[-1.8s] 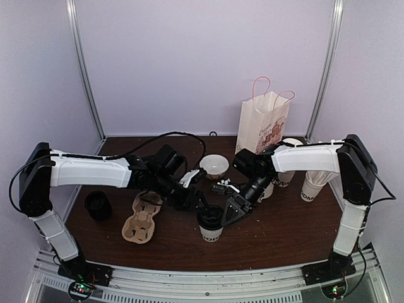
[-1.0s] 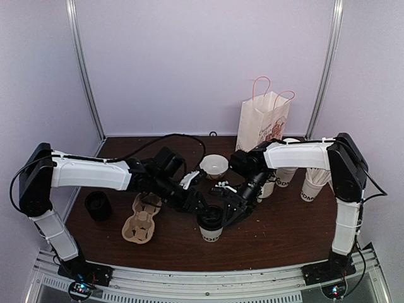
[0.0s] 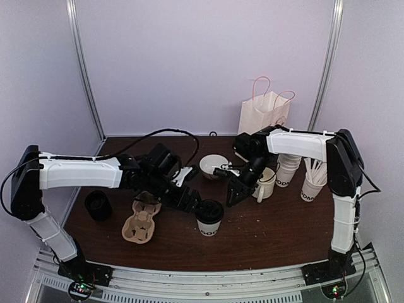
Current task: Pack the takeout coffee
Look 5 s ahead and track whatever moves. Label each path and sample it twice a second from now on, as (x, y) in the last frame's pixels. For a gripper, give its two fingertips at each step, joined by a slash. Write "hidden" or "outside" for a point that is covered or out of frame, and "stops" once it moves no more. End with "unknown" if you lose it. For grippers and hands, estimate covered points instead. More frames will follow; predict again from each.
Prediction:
robot's left gripper: (188, 205)/(204, 210) (197, 191)/(211, 194) (197, 201)/(208, 204) (198, 204)/(208, 206) (198, 204)/(208, 206) (196, 191)/(211, 195) (156, 150)/(178, 156) (134, 143)/(160, 147) (133, 146)/(159, 151) stops
robot's right gripper: (228, 206)/(233, 204) (233, 203)/(238, 202) (223, 216)/(228, 216) (221, 217)/(226, 218) (223, 217)/(229, 216) (223, 196)/(227, 194) (226, 186)/(228, 174) (212, 213)/(209, 190) (210, 218)/(205, 196) stops

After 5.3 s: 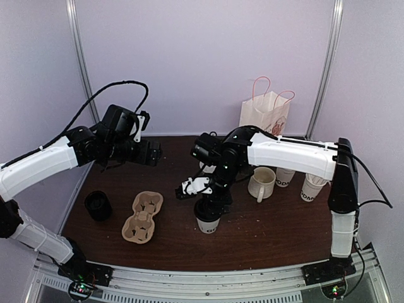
white coffee cup with black lid: (208, 215) (215, 215) (255, 204) (294, 207) (307, 211) (309, 213) stops
robot's left gripper: (136, 148)/(162, 153) (137, 148)/(162, 153) (143, 152)/(167, 158) (152, 152)/(176, 158) (155, 154)/(178, 160) (157, 156)/(178, 162) (144, 173)/(162, 178) (109, 181)/(130, 189) (118, 178)/(138, 183) (131, 174)/(149, 179) (132, 174)/(151, 178)
robot's right gripper: (209, 219)/(205, 198) (212, 217)/(209, 199) (253, 200)/(254, 183) (297, 205)/(301, 190) (307, 209)/(313, 195) (305, 196)/(311, 179) (276, 171)/(280, 158) (251, 184)/(254, 169) (262, 177)/(265, 168) (279, 148)/(285, 140) (282, 148)/(288, 143)

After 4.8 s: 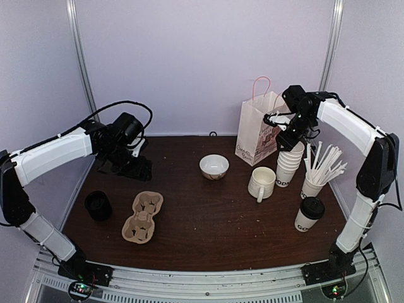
white paper cup: (290, 153) (292, 149) (294, 145) (296, 141) (301, 135) (301, 130) (271, 138) (222, 202) (210, 212) stops
stack of white paper cups: (288, 164) (289, 160) (291, 157) (292, 153) (295, 157) stops
robot's left gripper: (132, 174)/(150, 178) (133, 175)/(152, 180) (134, 176)/(153, 181) (136, 176)/(154, 180) (136, 176)/(155, 180) (136, 173)/(154, 177) (113, 172)/(132, 178) (92, 186)/(111, 192) (87, 191)/(108, 196) (87, 192)/(106, 197) (94, 197)/(106, 200)
robot's right gripper: (280, 149)/(286, 143) (284, 150)/(287, 147) (286, 146)/(286, 146) (292, 137)/(292, 137) (297, 130)/(297, 130) (297, 124)/(297, 124) (266, 143)/(266, 143) (222, 205)/(222, 205) (209, 217)/(209, 216) (212, 218)/(209, 206) (227, 210)/(223, 198)

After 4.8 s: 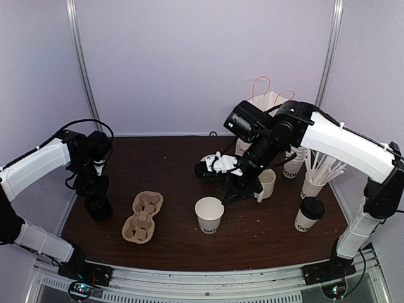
black plastic lid: (97, 201) (97, 201) (95, 201) (95, 201) (95, 201) (95, 201) (94, 193) (93, 197) (109, 177) (143, 148) (179, 118)
robot's left gripper: (90, 196)/(105, 199) (97, 200)/(105, 201) (101, 202)/(107, 204) (102, 203)/(109, 204) (103, 203)/(108, 204) (104, 204)/(106, 204) (102, 196)/(104, 196) (102, 202)/(103, 202) (121, 176)/(122, 176) (177, 120)/(177, 120) (188, 109)/(188, 108)
robot's right gripper: (224, 205)/(220, 192) (228, 212)/(224, 199) (227, 213)/(224, 201) (226, 215)/(223, 203) (226, 215)/(223, 204) (226, 215)/(223, 204) (226, 216)/(223, 205) (226, 216)/(223, 205) (224, 203)/(223, 192) (227, 122)/(234, 126) (201, 107)/(198, 124)

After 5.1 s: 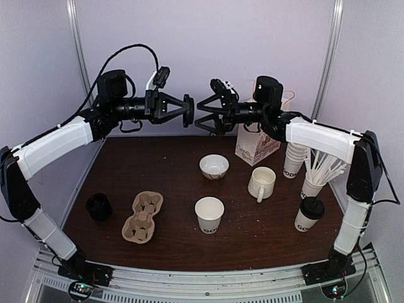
black plastic lid: (188, 110) (191, 113) (194, 116) (204, 134) (211, 178) (211, 201) (210, 205) stops
robot's left gripper: (189, 108)/(189, 108) (192, 110)/(192, 110) (193, 116)/(193, 113) (166, 138)/(174, 140) (135, 146)/(151, 148) (133, 150)/(149, 152) (133, 154)/(148, 155) (132, 154)/(147, 156) (133, 155)/(148, 157) (137, 160)/(151, 161) (163, 181)/(174, 179)
robot's right gripper: (199, 106)/(196, 124) (196, 107)/(193, 123) (195, 110)/(192, 123) (205, 132)/(209, 136) (216, 189)/(217, 172) (217, 210)/(215, 191) (216, 214)/(214, 195) (216, 216)/(213, 196) (215, 216)/(212, 194) (216, 216)/(212, 192) (227, 199)/(229, 181)

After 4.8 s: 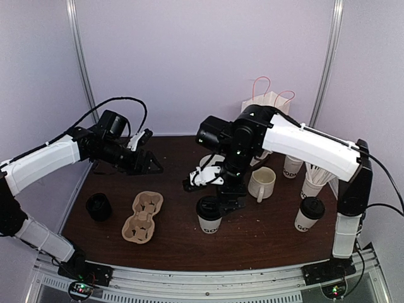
robot's left gripper: (151, 172)/(163, 171) (175, 196)/(184, 192) (187, 202)/(195, 198) (191, 205)/(197, 201) (191, 206)/(198, 203) (191, 206)/(197, 203) (191, 206)/(198, 203) (193, 209)/(197, 207) (190, 201)/(197, 201) (193, 194)/(201, 193) (199, 193)/(207, 192)
robot's right gripper: (223, 213)/(219, 188) (232, 194)/(237, 190) (224, 201)/(228, 201) (225, 203)/(229, 203) (224, 205)/(228, 206) (224, 206)/(229, 206) (223, 210)/(229, 212) (225, 212)/(231, 213) (223, 207)/(228, 208) (223, 206)/(229, 205) (221, 220)/(228, 214)

